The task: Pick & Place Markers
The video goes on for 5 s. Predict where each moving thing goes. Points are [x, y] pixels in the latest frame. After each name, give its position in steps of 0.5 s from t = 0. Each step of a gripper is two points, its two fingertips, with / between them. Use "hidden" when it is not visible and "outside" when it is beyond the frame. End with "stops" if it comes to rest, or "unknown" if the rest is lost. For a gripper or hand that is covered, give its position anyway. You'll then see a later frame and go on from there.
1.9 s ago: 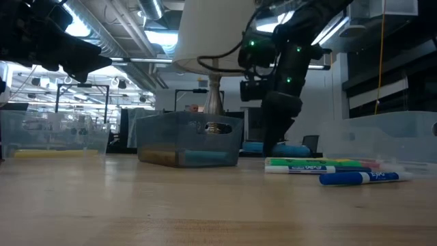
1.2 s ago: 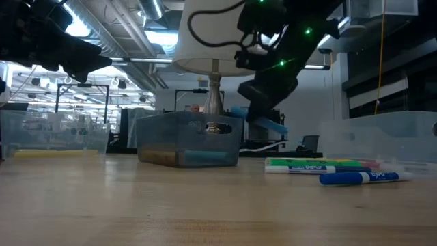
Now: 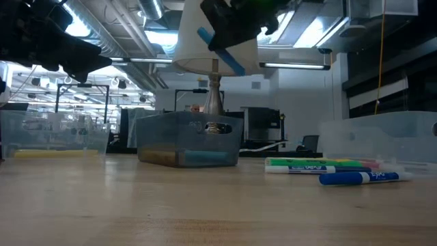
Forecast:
light blue highlighter: [221, 51] [209, 62] [197, 73] [191, 91] [191, 117] [196, 139] [198, 153] stops
robot's right gripper: [214, 44]/[218, 43] [197, 39]/[201, 40] [186, 60]/[190, 61] [181, 80]/[185, 80] [180, 107]/[184, 108] [183, 128]/[187, 129] [181, 126]/[187, 129] [174, 118]/[180, 122] [171, 95]/[177, 99] [166, 59]/[168, 61] [159, 22]/[159, 23]

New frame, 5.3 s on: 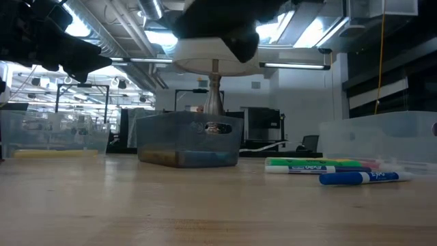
white Expo marker with dark blue cap: [318, 169] [318, 169] [318, 169] [318, 169] [318, 169] [320, 170] [322, 170] [323, 170] [323, 170] [315, 155] [305, 131]
robot's right gripper: [175, 23]/[175, 24] [216, 59]/[216, 60] [275, 118]/[275, 117] [291, 123]/[290, 123] [302, 136]/[299, 132] [315, 160]/[312, 153] [314, 176]/[311, 170] [314, 178]/[313, 176] [313, 178]/[312, 177] [309, 166]/[308, 165] [299, 132]/[297, 131]

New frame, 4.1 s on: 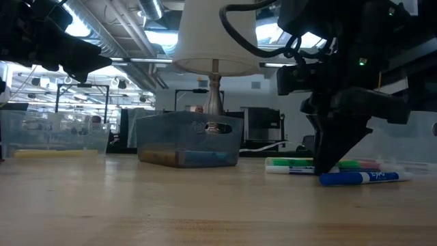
white Expo marker with dark blue cap: [323, 170] [314, 152] [302, 122] [290, 84] [287, 70] [297, 66] [308, 62] [317, 61] [326, 59] [345, 68] [360, 82]
robot's right gripper: [313, 178]/[312, 177] [306, 159]/[305, 158] [296, 121]/[294, 121] [290, 81]/[288, 81] [277, 68]/[277, 68] [288, 65]/[288, 65] [299, 60]/[300, 60] [306, 60]/[307, 60] [321, 60]/[322, 60] [332, 63]/[334, 62] [345, 87]/[347, 86]

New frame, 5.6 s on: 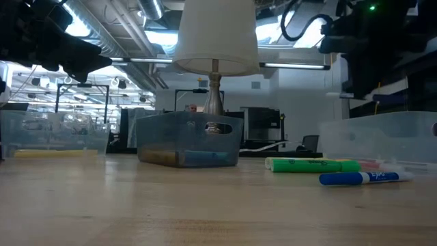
white Expo marker with dark blue cap: [368, 97] [380, 109] [395, 148] [396, 163] stops
robot's right gripper: [354, 94]/[356, 94] [367, 105]/[369, 105] [373, 129]/[373, 129] [363, 125]/[363, 125] [332, 99]/[337, 101] [291, 77]/[297, 80] [259, 67]/[263, 70] [262, 96]/[265, 97] [280, 137]/[278, 136] [282, 156]/[280, 152] [292, 174]/[289, 170]

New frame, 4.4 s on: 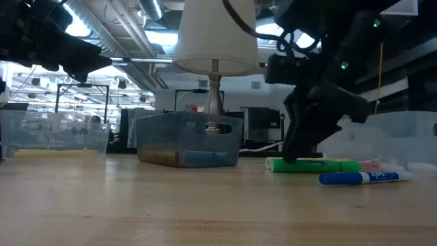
green highlighter: [316, 165] [320, 166] [315, 162] [273, 136] [236, 100] [218, 62] [200, 24] [198, 13] [195, 2] stops
robot's left gripper: [112, 63]/[102, 54] [112, 63]/[102, 54] [112, 63]/[102, 54] [112, 63]/[102, 54] [112, 63]/[102, 54] [112, 63]/[102, 54] [112, 62]/[103, 53] [114, 45]/[105, 32] [115, 49]/[106, 35] [131, 37]/[117, 22] [187, 26]/[179, 15]
robot's right gripper: [282, 154]/[280, 151] [291, 169]/[288, 165] [289, 171]/[287, 168] [246, 134]/[246, 133] [199, 60]/[202, 63] [196, 33]/[198, 38] outside outside outside outside outside

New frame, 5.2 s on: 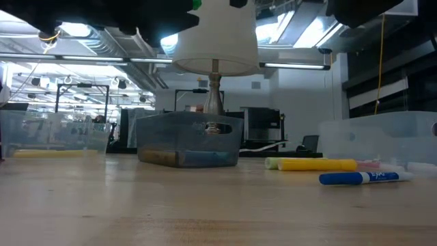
robot's left gripper: [200, 22]/[195, 10] [204, 12]/outside outside outside outside outside [201, 3]/outside [193, 23]/[188, 4] [162, 11]/outside [132, 7]/outside [114, 28]/[99, 13]

